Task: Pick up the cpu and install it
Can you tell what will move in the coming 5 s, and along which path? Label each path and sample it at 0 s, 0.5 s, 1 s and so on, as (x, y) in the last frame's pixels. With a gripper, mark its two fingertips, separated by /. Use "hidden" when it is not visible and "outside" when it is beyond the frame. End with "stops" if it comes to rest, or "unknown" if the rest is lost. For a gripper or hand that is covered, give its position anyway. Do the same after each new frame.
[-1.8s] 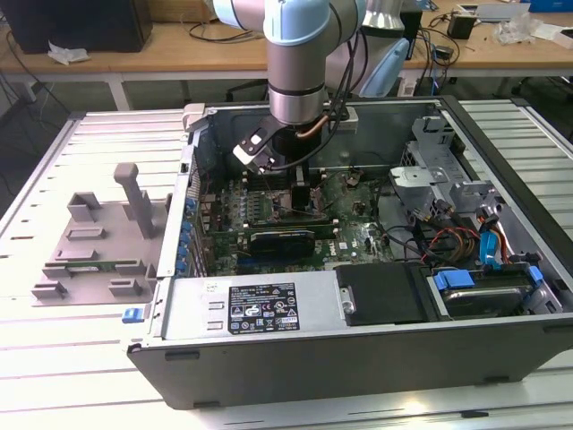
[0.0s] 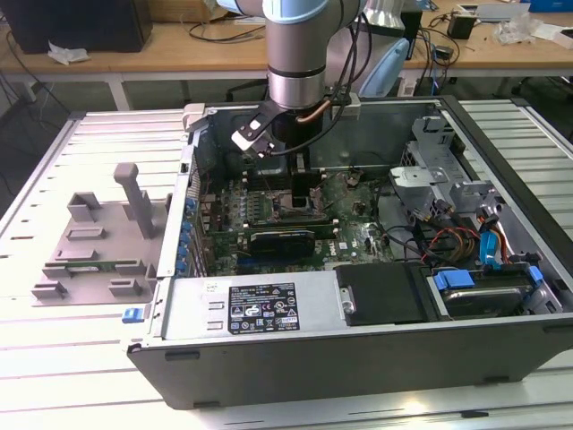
gripper: (298, 206)/(296, 186) (298, 203)/(296, 191) (297, 200)/(297, 195) (297, 197)/(297, 197) (297, 199)/(297, 198) (297, 200)/(297, 199) (297, 201)/(297, 201) (296, 204)/(296, 203) (296, 204)/(296, 204) (296, 204)/(296, 204) (297, 197)/(297, 197)

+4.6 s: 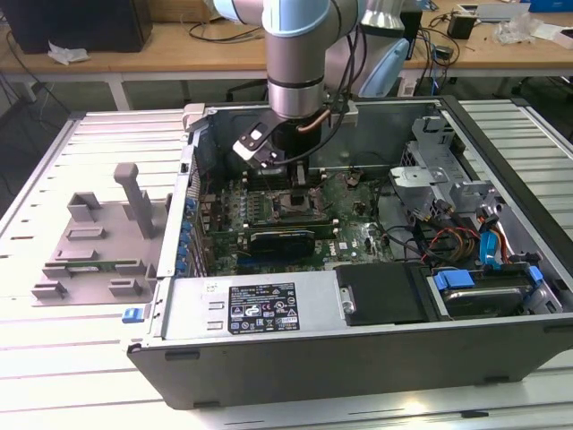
gripper: (297, 203)/(297, 203) (297, 194)/(297, 194) (298, 183)/(297, 183) (298, 179)/(298, 178) (298, 179)/(298, 178) (298, 179)/(298, 178) (307, 178)/(307, 178) (324, 178)/(324, 178) (339, 177)/(339, 177) (355, 177)/(355, 177) (358, 177)/(358, 177)

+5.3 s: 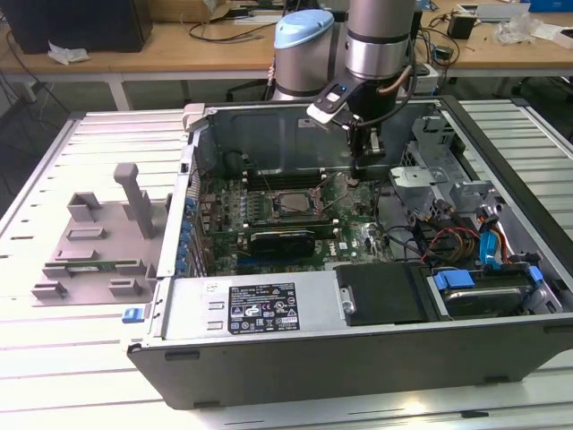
metal CPU socket retention frame: (333, 191) (333, 191) (333, 190) (332, 190) (326, 188) (320, 186) (311, 187) (301, 192) (294, 202) stops
gripper: (357, 179)/(357, 179) (356, 184)/(356, 184) (356, 185)/(356, 185) (350, 185)/(350, 185) (341, 185)/(340, 185) (332, 186)/(332, 185) (325, 186)/(325, 185) (323, 186)/(323, 186) (323, 186)/(322, 186) (318, 186)/(318, 186) (311, 190)/(311, 190)

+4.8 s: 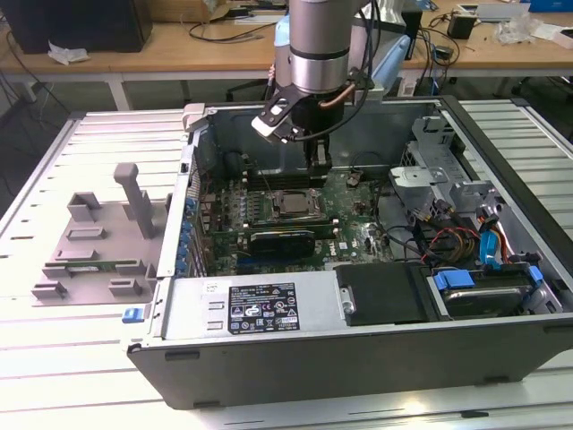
gripper: (313, 187)/(313, 187) (307, 193)/(307, 192) stops

